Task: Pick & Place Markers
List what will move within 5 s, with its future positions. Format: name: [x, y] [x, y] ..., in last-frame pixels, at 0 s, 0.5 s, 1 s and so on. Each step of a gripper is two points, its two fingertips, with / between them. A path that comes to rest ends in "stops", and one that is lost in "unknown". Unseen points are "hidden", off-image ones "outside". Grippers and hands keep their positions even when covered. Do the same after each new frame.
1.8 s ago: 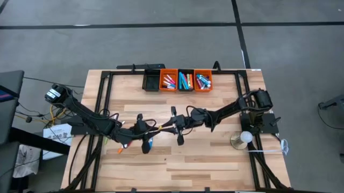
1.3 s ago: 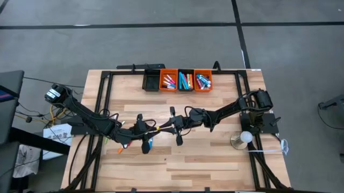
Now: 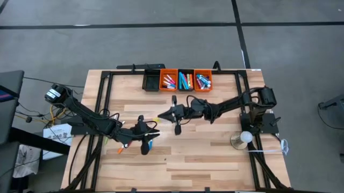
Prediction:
yellow-capped marker: [162, 118] [164, 116] [166, 114] [166, 114] [166, 113] [167, 112] [166, 111] [166, 110] [166, 97] [169, 80] [170, 78]
robot's right gripper: [157, 116]/[157, 116] [163, 108]/[163, 107] [166, 113]/[166, 107] [164, 117]/[164, 112] [163, 115]/[164, 110] [165, 115]/[165, 114] [165, 114]/[165, 113] [163, 113]/[163, 112] [164, 101]/[164, 100] [168, 80]/[168, 79] [165, 76]/[167, 73]

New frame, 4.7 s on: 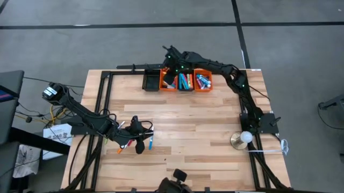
yellow-capped marker: [170, 75] [169, 79] [169, 81] stops
orange-capped marker: [124, 145] [124, 145] hidden hidden hidden hidden [124, 145] hidden hidden [131, 140] [135, 139]
green marker: [131, 137] [131, 137] [131, 137] [131, 137] [131, 137] [131, 137] [132, 137] [133, 138] [137, 140] [138, 141] [139, 142]
red marker: [134, 136] [134, 136] [134, 136] [134, 136] [134, 136] [134, 136] [135, 136] [137, 137] [141, 138] [146, 139] [149, 140]
robot's left gripper: [153, 132]/[154, 134] [152, 133]/[153, 136] [142, 133]/[143, 135] [129, 138]/[130, 140] [122, 146]/[124, 147] [121, 146]/[122, 147] [121, 146]/[122, 147] [122, 146]/[122, 147] [126, 143]/[126, 144] [139, 137]/[140, 138] [143, 135]/[144, 137]
robot's right gripper: [168, 76]/[168, 75] [166, 77]/[168, 73] [164, 77]/[166, 73] [167, 89]/[168, 83] [169, 110]/[169, 104] [168, 116]/[168, 110] [169, 121]/[168, 115] [170, 127]/[168, 121] [169, 137]/[167, 131] [154, 148]/[152, 143] [153, 149]/[150, 140]

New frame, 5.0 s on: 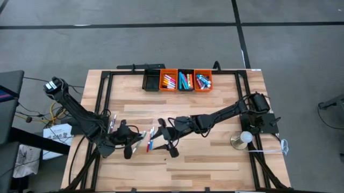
orange-capped marker: [135, 139] [140, 139] [145, 137] [146, 137] [150, 135] [153, 133] [156, 122] [160, 105] [167, 87] [171, 78] [169, 80]
robot's left gripper: [143, 135]/[144, 137] [148, 139]/[149, 141] [152, 135]/[152, 137] [152, 136]/[152, 138] [152, 136]/[153, 141] [147, 136]/[148, 143] [144, 135]/[145, 141] [144, 133]/[145, 139] [143, 129]/[145, 134] stops
robot's right gripper: [153, 149]/[150, 140] [149, 141]/[147, 130] [149, 140]/[148, 132] [149, 136]/[149, 135] [149, 136]/[149, 135] [150, 134]/[149, 133] [150, 125]/[150, 124] [153, 103]/[153, 102] [166, 77]/[166, 76] [168, 76]/[169, 75] [166, 77]/[169, 74]

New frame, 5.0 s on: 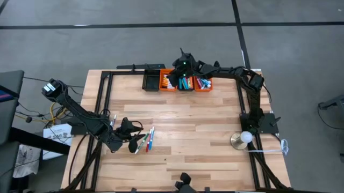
green marker: [141, 144] [141, 144] [141, 144] [141, 144] [142, 144] [143, 143] [143, 142] [142, 137] [142, 113] [143, 93] [146, 79]
red marker: [149, 140] [149, 140] [149, 140] [149, 140] [149, 140] [149, 140] [151, 141] [153, 141] [154, 141] [155, 142] [157, 142]
blue marker: [152, 138] [152, 138] [152, 138] [152, 138] [152, 138] [152, 138] [154, 139] [159, 140] [163, 140] [168, 141] [172, 141]
robot's left gripper: [144, 129]/[146, 135] [142, 132]/[144, 136] [145, 135]/[146, 138] [145, 138]/[146, 141] [144, 139]/[146, 141] [143, 138]/[145, 141] [143, 137]/[143, 138] [145, 132]/[145, 133] [146, 109]/[147, 110] [148, 89]/[149, 90] [146, 76]/[147, 77]
robot's right gripper: [166, 77]/[169, 74] [165, 94]/[166, 89] [174, 121]/[173, 115] [182, 137]/[180, 131] [179, 138]/[178, 132] [179, 138]/[178, 132] [179, 138]/[178, 132] [180, 138]/[178, 132] [181, 143]/[179, 137] [181, 143]/[179, 137] [178, 135]/[177, 129]

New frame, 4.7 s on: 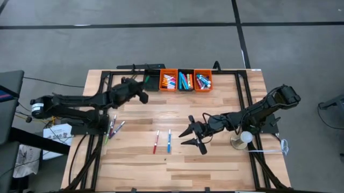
green marker: [144, 85] [147, 75] [148, 77] [150, 79] [151, 82] stops
blue marker: [169, 141] [174, 141] [179, 141] [183, 140] [188, 140] [192, 138] [197, 137] [200, 136] hidden hidden hidden
robot's left gripper: [145, 82]/[146, 83] [150, 72]/[151, 73] [151, 68]/[152, 68] [154, 74]/[155, 74] [154, 76]/[157, 78] [157, 80]/[160, 84] [153, 101]/[154, 106] [153, 108]/[154, 112] [153, 109]/[154, 114] [154, 112]/[155, 117] [159, 115]/[159, 121]
robot's right gripper: [181, 143]/[179, 138] [176, 128]/[176, 122] [175, 120]/[175, 115] [176, 118]/[176, 113] [178, 119]/[179, 114] [188, 124]/[190, 120] [192, 129]/[195, 125] [193, 130]/[196, 127] [188, 128]/[188, 127] [168, 119]/[168, 119] [155, 116]/[155, 116]

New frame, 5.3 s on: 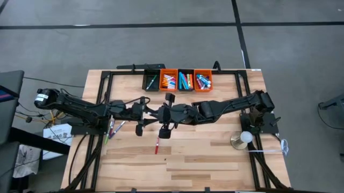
blue marker: hidden [150, 144] [147, 150] [144, 162] [144, 173] [145, 181] [146, 183] [146, 181] [146, 180] [145, 177] [145, 173]
robot's left gripper: [160, 114]/[159, 120] [159, 110]/[159, 116] [152, 117]/[151, 122] [140, 138]/[139, 143] [140, 160]/[138, 165] [145, 164]/[145, 170] [145, 137]/[143, 143] [137, 115]/[137, 120] [139, 114]/[139, 120] [140, 115]/[141, 121] [142, 116]/[143, 122]
robot's right gripper: [151, 114]/[151, 113] [151, 111]/[151, 111] [166, 115]/[166, 115] [168, 119]/[168, 119] [169, 121]/[169, 121] [167, 124]/[167, 124] [162, 162]/[162, 162] [156, 174]/[156, 174] [156, 181]/[156, 181] [153, 186]/[153, 186] [150, 183]/[150, 183]

